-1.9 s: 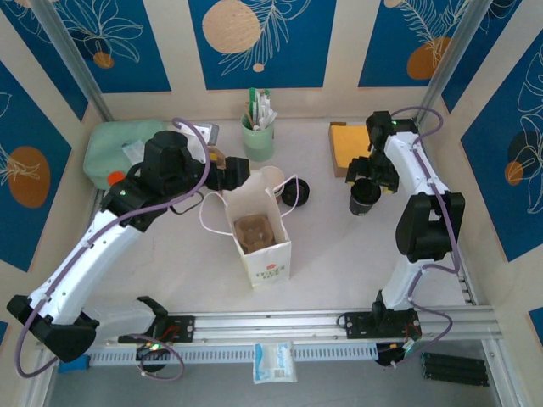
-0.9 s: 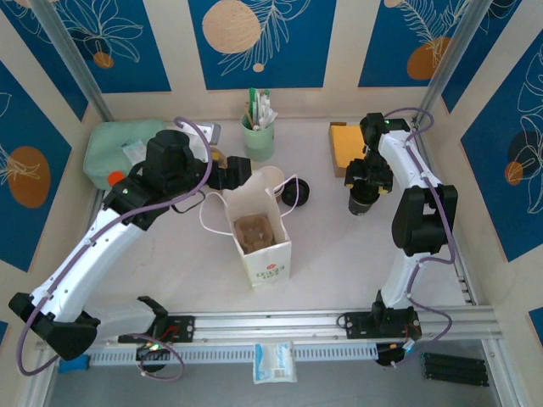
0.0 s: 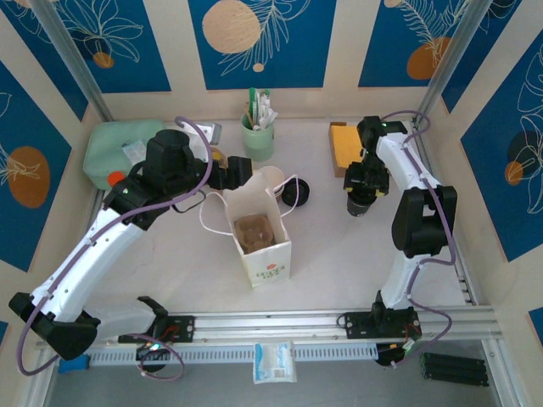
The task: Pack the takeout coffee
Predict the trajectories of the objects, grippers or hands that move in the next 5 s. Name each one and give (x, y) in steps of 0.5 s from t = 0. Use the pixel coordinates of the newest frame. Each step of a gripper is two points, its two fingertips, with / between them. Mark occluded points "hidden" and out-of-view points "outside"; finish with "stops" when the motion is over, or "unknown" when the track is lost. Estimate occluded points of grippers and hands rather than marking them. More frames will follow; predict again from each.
black lidded coffee cup: (361, 198) (349, 199) (327, 217) (322, 222) (318, 227) (316, 228) (316, 228) (317, 225) (319, 218) (329, 210) (342, 202)
robot's left gripper: (220, 156)/(250, 162) (221, 155)/(250, 161) (221, 155)/(250, 161) (221, 155)/(250, 161) (220, 155)/(250, 161) (220, 155)/(250, 161) (220, 155)/(250, 161) (219, 157)/(249, 162) (212, 149)/(243, 158) (231, 156)/(261, 170) (271, 178)/(298, 194)
robot's right gripper: (353, 191)/(375, 194) (341, 192)/(363, 194) (319, 209)/(341, 209) (310, 218)/(332, 217) (310, 221)/(332, 219) (307, 224)/(330, 220) (307, 224)/(329, 220) (309, 221)/(330, 217) (311, 215)/(333, 212) (315, 206)/(337, 204) (338, 195)/(361, 196)

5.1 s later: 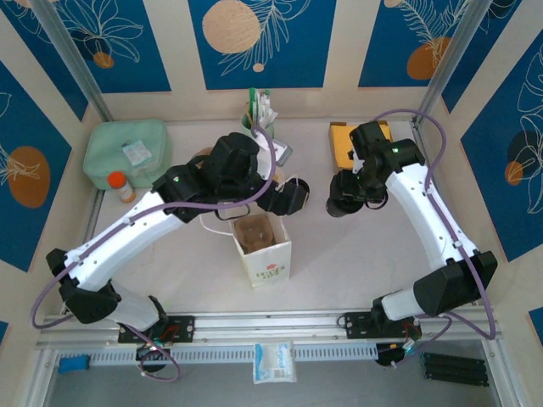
black lidded coffee cup: (344, 200) (343, 201) (342, 202) (342, 197) (332, 184) (316, 166) (300, 148) (279, 176) (264, 192) (272, 204) (269, 211)
white paper bag: (258, 230) (261, 227) (263, 225) (270, 221) stops
robot's left gripper: (278, 179)/(304, 195) (296, 180)/(312, 188) (310, 176)/(310, 176) (309, 164)/(313, 165) (295, 157)/(322, 169) (252, 146)/(286, 160) (206, 165)/(241, 171) (203, 170)/(233, 172) (214, 178)/(234, 180) (230, 181)/(231, 181) (234, 182)/(234, 182)
robot's right gripper: (339, 196)/(362, 198) (337, 198)/(359, 200) (337, 198)/(360, 200) (338, 197)/(360, 199) (344, 173)/(368, 177) (353, 140)/(376, 145) (304, 154)/(328, 151) (271, 182)/(296, 175) (258, 195)/(283, 188) (266, 206)/(290, 198) (263, 211)/(286, 202)

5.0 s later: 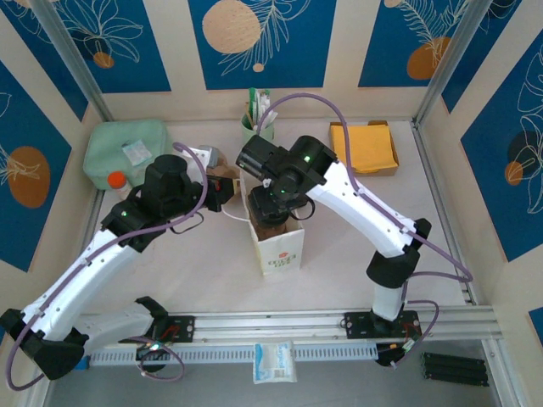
black lidded coffee cup: (269, 211) (272, 220) (273, 224) (277, 227) (279, 227) (279, 227) (279, 228) (278, 229) (277, 234) stops
robot's right gripper: (263, 211)/(286, 202) (264, 219)/(286, 210) (266, 226)/(288, 218) (272, 231)/(294, 223) (275, 233)/(296, 225) (274, 232)/(296, 224) (275, 235)/(296, 228) (270, 232)/(292, 225) (272, 241)/(293, 235) stops

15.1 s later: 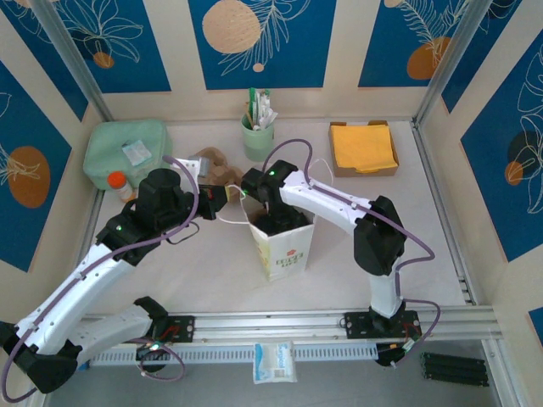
white paper bag: (279, 218) (277, 218) (276, 219) (276, 219) (274, 220) (275, 224) stops
robot's left gripper: (227, 189)/(227, 189) (227, 189)/(227, 189) (227, 189)/(227, 189) (227, 189)/(227, 189) (227, 189)/(227, 189) (227, 189)/(227, 189) (227, 189)/(228, 189) (227, 189)/(228, 189) (224, 189)/(231, 189) (219, 182)/(233, 184) (211, 174)/(230, 175)
robot's right gripper: (270, 246)/(299, 237) (268, 246)/(299, 237) (264, 242)/(295, 233) (263, 241)/(295, 231) (261, 237)/(293, 228) (258, 230)/(291, 220) (258, 228)/(291, 217) (256, 226)/(288, 215) (258, 229)/(288, 219) (260, 231)/(289, 221) (266, 229)/(296, 220)

